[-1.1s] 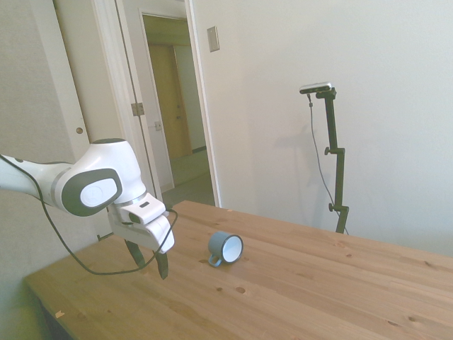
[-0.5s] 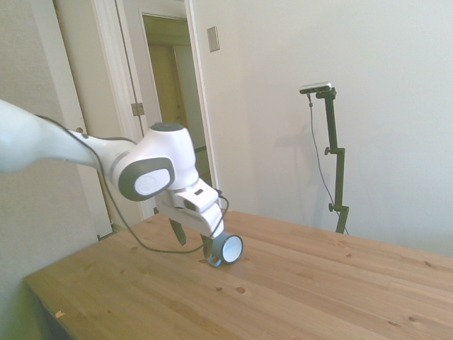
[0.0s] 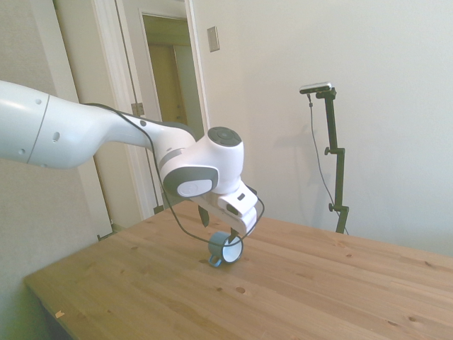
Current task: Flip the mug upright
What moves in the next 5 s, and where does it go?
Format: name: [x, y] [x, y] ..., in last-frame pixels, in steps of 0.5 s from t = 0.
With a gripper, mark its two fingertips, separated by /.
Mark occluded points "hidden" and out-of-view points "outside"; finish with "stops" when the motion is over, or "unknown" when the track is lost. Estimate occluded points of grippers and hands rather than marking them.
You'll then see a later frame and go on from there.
blue enamel mug: [226, 249] [226, 249] [226, 249] [226, 249] [226, 249] [225, 248] [221, 246] [219, 243] [220, 233] [226, 232] [233, 246]
gripper: [228, 241]/[206, 226] [242, 249]/[222, 230] [239, 249]/[221, 230] [231, 246]/[214, 227] [226, 246]/[210, 227] [222, 244]/[208, 227] [217, 241]/[209, 231] [213, 235]/[211, 233] [212, 223]/[212, 223] [215, 225]/[215, 225] [223, 241]/[223, 241]

